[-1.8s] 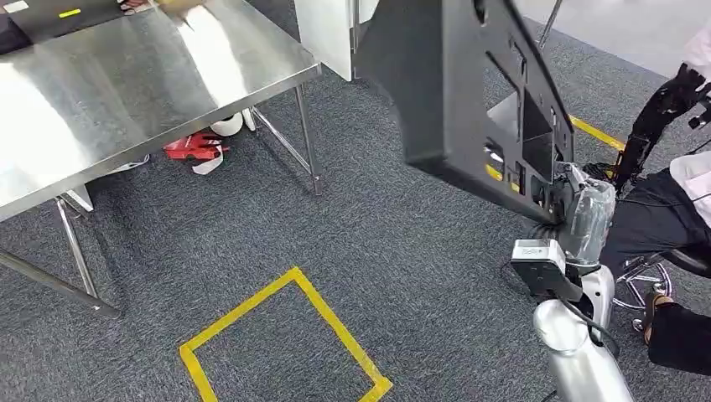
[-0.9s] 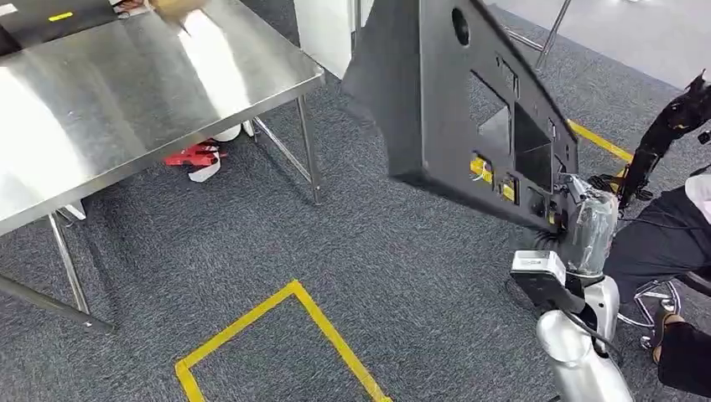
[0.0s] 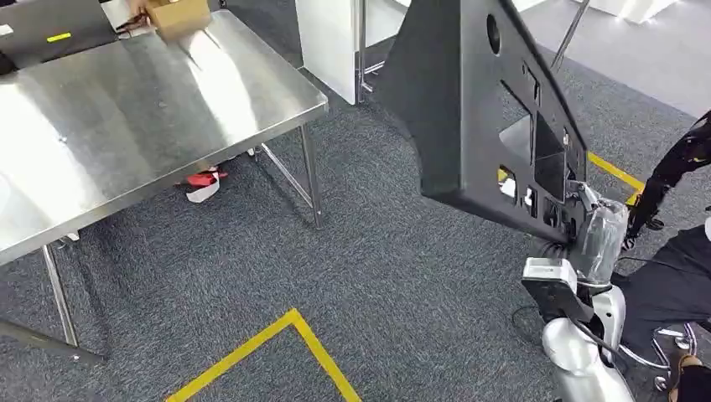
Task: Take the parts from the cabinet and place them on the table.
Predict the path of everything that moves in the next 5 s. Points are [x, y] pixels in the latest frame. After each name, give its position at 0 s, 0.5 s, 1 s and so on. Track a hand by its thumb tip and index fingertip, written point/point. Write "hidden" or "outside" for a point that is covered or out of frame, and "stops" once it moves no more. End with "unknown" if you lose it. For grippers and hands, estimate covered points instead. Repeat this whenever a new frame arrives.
black plastic panel with cutouts: [498, 117] [496, 114] [496, 106] [491, 102] [479, 105] [472, 95] [473, 95] [480, 95] [482, 91] [482, 87] [480, 82]
right robot hand: [554, 215]/[568, 197] [556, 217]/[569, 197] [557, 215]/[569, 195] [557, 212]/[569, 191] [556, 209]/[569, 188] [554, 202]/[566, 182] [556, 202]/[567, 182] [557, 204]/[568, 183] [553, 201]/[565, 180] [551, 197]/[563, 178] [546, 193]/[559, 175]

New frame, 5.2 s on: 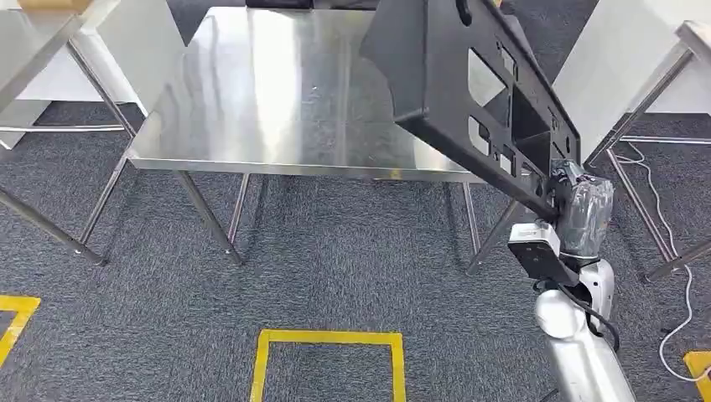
black plastic panel with cutouts: [479, 79] [463, 112] [477, 129] [498, 142] [520, 155] [502, 169] [484, 168] [488, 184] [488, 191] [477, 190] [476, 190]
right robot hand: [542, 191]/[555, 173] [536, 199]/[545, 179] [538, 198]/[548, 178] [542, 195]/[553, 176] [545, 192]/[559, 173] [528, 200]/[537, 180] [514, 197]/[523, 177] [510, 208]/[521, 188] [504, 213]/[516, 184] [482, 213]/[494, 168] [461, 225]/[484, 176]

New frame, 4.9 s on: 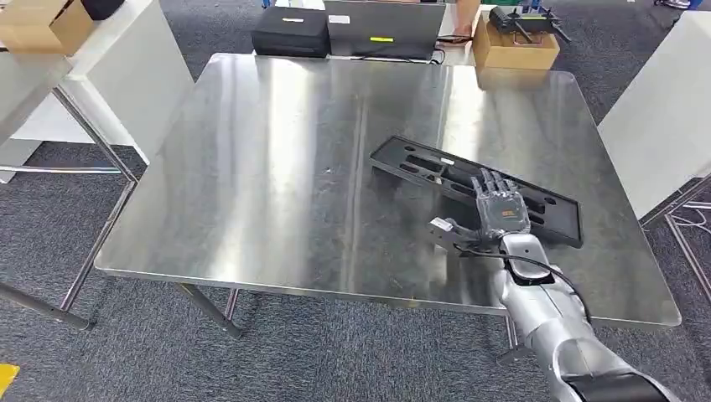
black plastic panel with cutouts: [477, 190] [475, 190] [475, 190] [475, 190] [477, 190] [469, 180] [467, 162] [468, 140] [470, 118] [464, 98] [457, 78]
right robot hand: [459, 221]/[473, 178] [470, 243]/[527, 169] [492, 325]/[561, 220] [448, 380]/[473, 252] [427, 368]/[440, 243] [423, 358]/[439, 236] [423, 354]/[438, 236] [424, 355]/[438, 241] stops

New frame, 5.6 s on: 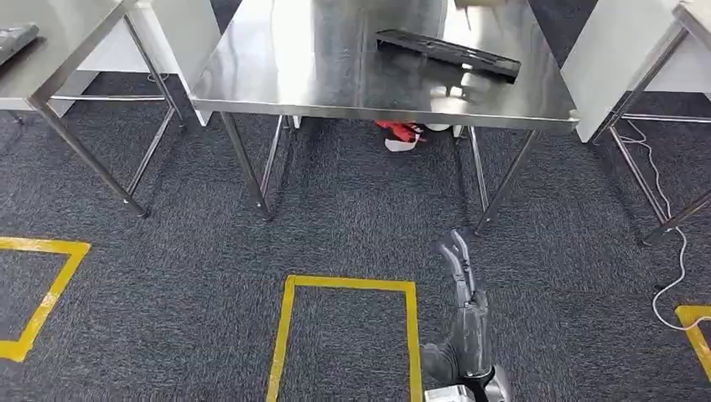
black plastic panel with cutouts: [449, 54] [448, 42] [447, 30] [441, 14] [431, 4] [438, 3] [438, 3] [419, 4] [368, 2] [318, 0] [236, 2]
right robot hand: [427, 349]/[442, 245] [436, 345]/[455, 245] [446, 341]/[468, 245] [468, 334]/[495, 252] [503, 331]/[530, 288] [512, 358]/[534, 331] outside outside outside outside outside
human hand on the left: outside outside outside outside outside outside outside outside [661, 251]/[674, 268] [624, 219]/[637, 234] [558, 181]/[571, 193]

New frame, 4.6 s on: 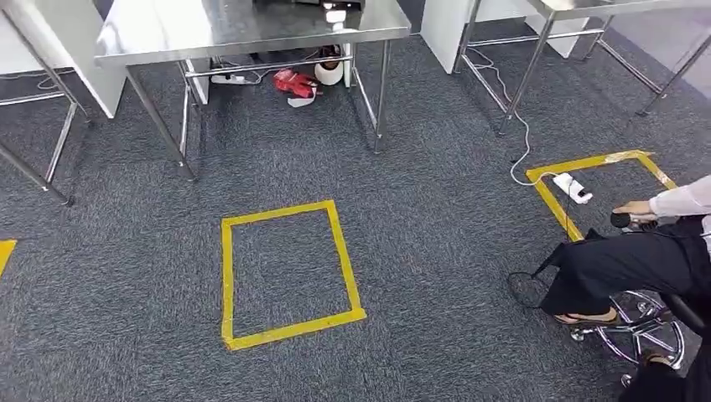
black plastic panel with cutouts: [308, 0] [218, 2] [146, 18] [55, 39] hidden hidden hidden hidden hidden hidden hidden
human hand on the left: [614, 211]/[628, 225] [544, 173]/[557, 184] [492, 146]/[505, 156] [429, 129]/[441, 137] [373, 122]/[384, 129] [321, 120]/[330, 126] [268, 130]/[278, 135] [215, 140]/[226, 144] [159, 155]/[171, 158] [89, 190]/[104, 191] [33, 219]/[50, 218]
human hand on the right: outside outside [654, 255]/[645, 251] [595, 218]/[586, 218] [536, 186]/[528, 188] [483, 161]/[475, 163] [435, 150]/[427, 153] [387, 140]/[378, 143] [337, 133]/[328, 136] [280, 140]/[270, 144] [221, 151]/[210, 156]

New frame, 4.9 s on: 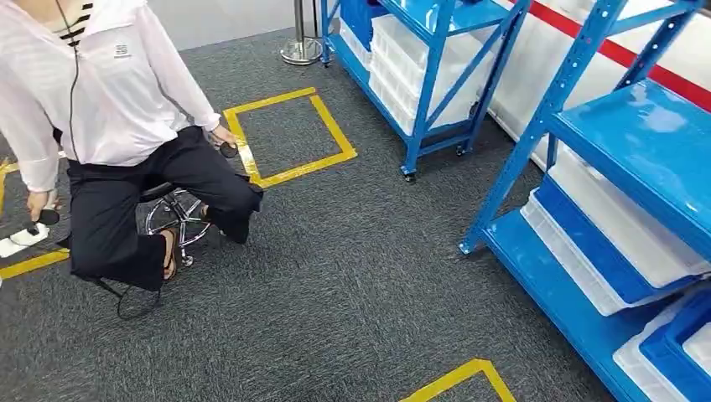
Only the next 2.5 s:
human hand on the right: [234, 147]/[223, 151] [168, 169]/[154, 175] [112, 197]/[97, 204] [66, 229]/[48, 240] outside outside

